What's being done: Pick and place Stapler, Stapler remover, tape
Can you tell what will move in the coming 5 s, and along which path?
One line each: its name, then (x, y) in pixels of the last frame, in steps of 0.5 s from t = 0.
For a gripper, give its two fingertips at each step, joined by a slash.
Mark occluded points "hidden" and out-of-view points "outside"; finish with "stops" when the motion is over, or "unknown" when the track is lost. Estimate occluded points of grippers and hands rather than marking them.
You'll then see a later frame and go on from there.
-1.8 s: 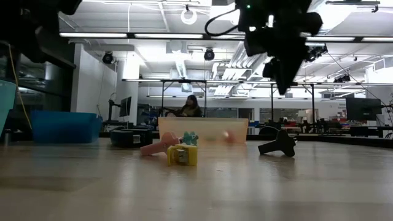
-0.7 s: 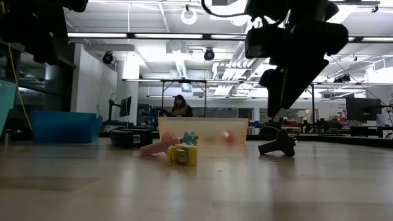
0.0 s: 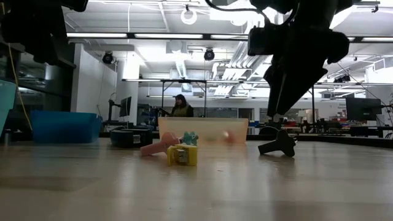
black staple remover: (278, 144) (278, 144) (283, 146) (285, 146) (286, 146) (285, 146) (284, 146) (284, 146) (280, 145) (267, 128) (224, 52)
robot's left gripper: (56, 61)/(62, 38) (53, 61)/(58, 38) (53, 61)/(56, 38) (53, 61)/(57, 38) (54, 61)/(57, 38) (54, 61)/(57, 38) (54, 61)/(57, 38) (54, 60)/(57, 37) (54, 60)/(57, 37) (55, 60)/(57, 37) (106, 34)/(106, 6)
robot's right gripper: (279, 112)/(270, 115) (281, 137)/(273, 138) (286, 131)/(282, 142) (285, 125)/(278, 134) (289, 134)/(284, 136) (285, 138)/(281, 137) (291, 152)/(284, 147) (290, 156)/(285, 152) (287, 155)/(285, 153) (283, 149)/(280, 150) (226, 58)/(225, 67)

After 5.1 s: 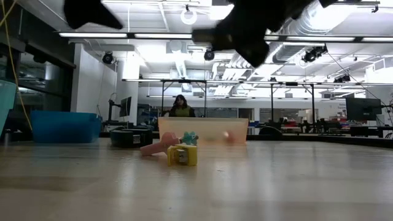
black staple remover: (215, 37) hidden hidden hidden hidden hidden hidden hidden hidden (72, 25) hidden
robot's left gripper: (120, 25)/outside outside outside outside outside outside outside outside outside (84, 19)/(80, 9) outside
robot's right gripper: (214, 37)/(214, 47) outside outside outside outside outside outside outside outside/(183, 12) (206, 28)/(205, 45) (208, 36)/(208, 51)

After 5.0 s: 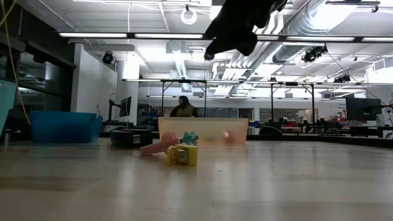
robot's left gripper: outside outside outside outside outside (73, 36)/(73, 3) (109, 37)/(113, 7) (128, 36)/(132, 8) (144, 37)/(146, 13) (140, 72)/(137, 56) (129, 94)/(121, 87)
robot's right gripper: (208, 36)/(208, 51) (217, 42)/(218, 58) (254, 45)/(258, 58) (262, 4)/(259, 24) (293, 21)/(286, 39) (306, 39)/(298, 55) (304, 55)/(297, 68) (305, 56)/(296, 67) (306, 61)/(297, 72) stops

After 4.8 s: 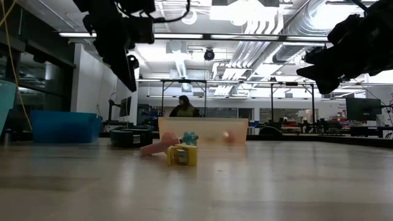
black tape dispenser: (131, 138) (131, 138) (131, 138) (131, 138) (131, 138) (131, 137) (141, 124) (163, 108) (176, 112) (188, 116) (187, 122)
robot's left gripper: (134, 89)/(129, 79) (132, 101)/(115, 98) (132, 121)/(106, 126) (138, 137)/(108, 143) (147, 135)/(116, 142) (141, 141)/(119, 144) (150, 131)/(142, 133) (183, 97)/(183, 99) (194, 105)/(198, 106) (188, 118)/(196, 116) (178, 127)/(187, 125)

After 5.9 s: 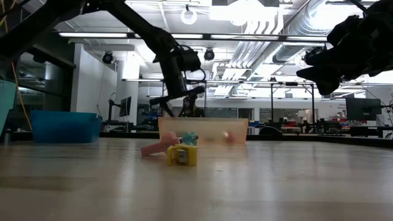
teal staple remover: (190, 139) (190, 139) (190, 139) (190, 139) (191, 139) (190, 139) (182, 134) (143, 108) (103, 82) hidden hidden
robot's left gripper: (177, 122)/(191, 118) (188, 108)/(194, 102) (186, 116)/(179, 110) (187, 134)/(178, 136) (192, 140)/(183, 144) (195, 140)/(185, 145) (190, 144)/(187, 145) (155, 129)/(152, 128) (106, 90)/(105, 86) (25, 63)/(21, 58) outside

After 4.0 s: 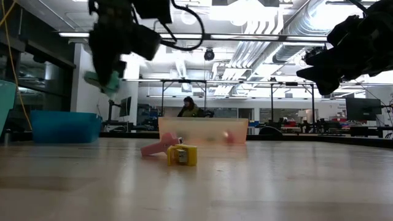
robot's left gripper: (106, 90)/(105, 86) (25, 63)/(21, 58) outside outside outside outside outside (73, 59)/(62, 51) (135, 110)/(124, 108) (150, 139)/(141, 141) (167, 148)/(159, 153)

